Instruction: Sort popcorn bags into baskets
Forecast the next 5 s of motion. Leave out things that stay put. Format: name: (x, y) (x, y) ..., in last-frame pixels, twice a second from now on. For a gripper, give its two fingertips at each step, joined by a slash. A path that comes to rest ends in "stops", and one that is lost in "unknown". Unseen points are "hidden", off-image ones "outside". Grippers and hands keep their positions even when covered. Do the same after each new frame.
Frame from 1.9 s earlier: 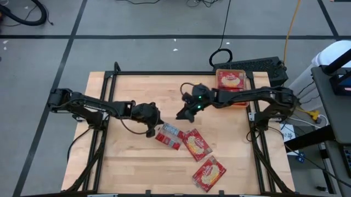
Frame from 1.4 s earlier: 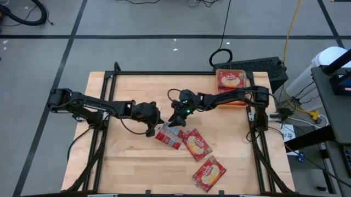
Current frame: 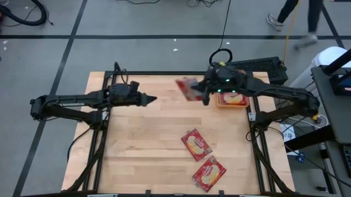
red popcorn bag: (190, 89) (198, 77) (204, 66) (203, 61) (202, 58) (203, 58) (203, 58) (201, 60) (197, 59) (192, 55) (192, 71)
robot's left gripper: (154, 98)/(157, 98) (156, 81)/(156, 79) (163, 77)/(162, 72) (178, 62)/(179, 57) (182, 62)/(184, 56) (183, 66)/(184, 60) (181, 65)/(183, 59) (186, 66)/(188, 60) (188, 62)/(188, 60) (178, 49)/(178, 48) (171, 58)/(171, 58)
robot's right gripper: (191, 88)/(191, 87) (205, 73)/(206, 73) (206, 66)/(206, 66) (202, 62)/(202, 61) (196, 66)/(196, 66) (194, 70)/(194, 69) (200, 62)/(200, 61) (195, 64)/(195, 64) (194, 66)/(194, 65) (190, 73)/(191, 70) (188, 73)/(190, 71)

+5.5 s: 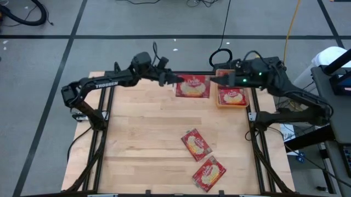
red popcorn bag: (192, 86) (197, 90) (198, 92) (199, 95) (199, 94) (199, 91) (216, 92) (231, 93) (233, 94) stops
robot's left gripper: (183, 79)/(183, 80) (189, 87)/(189, 87) (189, 87)/(189, 88) (191, 91)/(191, 91) (190, 88)/(190, 89) (189, 86)/(189, 88) (176, 86)/(179, 89) (173, 94)/(176, 98) (174, 100)/(177, 104) stops
robot's right gripper: (209, 79)/(209, 79) (213, 87)/(214, 87) (216, 86)/(216, 85) (219, 87)/(219, 84) (209, 87)/(208, 85) (203, 84)/(203, 84) (219, 85)/(219, 85) (235, 88)/(235, 87) (235, 88)/(235, 88) (236, 87)/(237, 86) (235, 90)/(239, 88)

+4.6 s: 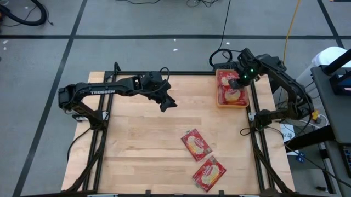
red popcorn bag: (196, 144) (196, 144) (196, 144) (196, 144) (196, 144) (196, 144) (196, 144) (197, 144) (197, 141) (195, 133) (193, 126)
robot's left gripper: (175, 102)/(177, 106) (175, 102)/(177, 106) (172, 105)/(174, 108) (169, 108)/(172, 113) (176, 119)/(177, 125) (182, 124)/(184, 133) (183, 130)/(184, 138) (185, 131)/(186, 140) (189, 130)/(189, 130) (191, 111)/(191, 111) (189, 112)/(189, 112)
robot's right gripper: (235, 88)/(238, 87) (235, 90)/(240, 88) (235, 85)/(242, 83) (218, 78)/(223, 77) (206, 92)/(211, 89) (212, 98)/(215, 93) (213, 97)/(216, 90) (214, 98)/(215, 90) (213, 100)/(215, 93) (209, 110)/(211, 105) (199, 113)/(202, 107)

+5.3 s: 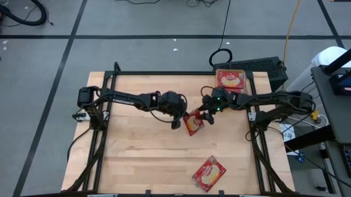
red popcorn bag: (192, 121) (189, 119) (186, 116) (183, 114) (180, 113) (180, 96) (183, 77) (193, 69) (213, 67) (230, 72) (229, 76)
robot's left gripper: (189, 115)/(189, 115) (185, 109)/(185, 110) (177, 89)/(179, 92) (179, 99)/(180, 106) (178, 108)/(178, 108) (168, 83)/(168, 84) (175, 73)/(175, 74) (182, 68)/(182, 70) (169, 68)/(173, 72) (166, 76)/(170, 80) (169, 84)/(172, 87)
robot's right gripper: (196, 117)/(196, 111) (194, 115)/(194, 115) (191, 108)/(191, 108) (183, 107)/(183, 107) (182, 106)/(182, 105) (192, 91)/(193, 88) (193, 79)/(194, 75) (198, 69)/(198, 69) (218, 70)/(218, 69) (237, 73)/(237, 72) (233, 76)/(234, 76)

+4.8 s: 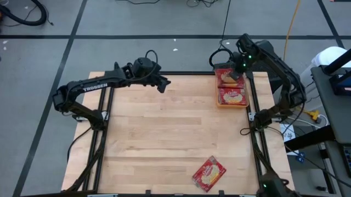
robot's left gripper: (167, 79)/(171, 82) (172, 89)/(174, 93) (172, 90)/(174, 93) (171, 86)/(173, 90) (170, 85)/(172, 88) (170, 85)/(172, 88) (169, 85)/(172, 88) (169, 91)/(172, 95) (170, 107)/(173, 111) (182, 147)/(183, 152) (199, 171)/(200, 177)
robot's right gripper: (234, 75)/(234, 75) (234, 75)/(235, 74) (236, 71)/(239, 68) (231, 71)/(236, 68) (232, 81)/(237, 80) (230, 78)/(235, 77) (228, 75)/(232, 74) (219, 84)/(223, 83) (219, 104)/(222, 101) stops

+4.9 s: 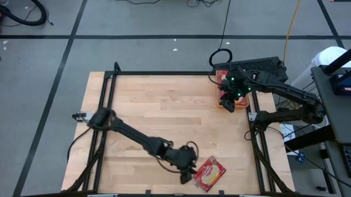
red popcorn bag: (209, 174) (209, 174) (211, 173) (200, 162) (190, 150) (184, 143) (187, 144) (188, 140) (185, 138) (192, 133) (199, 127)
robot's left gripper: (196, 168)/(197, 173) (202, 177)/(202, 178) (198, 174)/(198, 175) (183, 140)/(183, 141) (175, 126)/(175, 126) (174, 134)/(175, 134) (178, 134)/(178, 134) (180, 131)/(180, 132) (177, 128)/(177, 128) (176, 96)/(177, 99) (189, 98)/(191, 105)
robot's right gripper: (219, 104)/(220, 100) (218, 107)/(220, 103) (218, 109)/(219, 105) (218, 109)/(219, 106) (209, 121)/(211, 118) (202, 131)/(205, 131) (202, 145)/(206, 145) (197, 146)/(202, 147) (198, 142)/(198, 142) (207, 130)/(207, 130) (214, 122)/(214, 122)

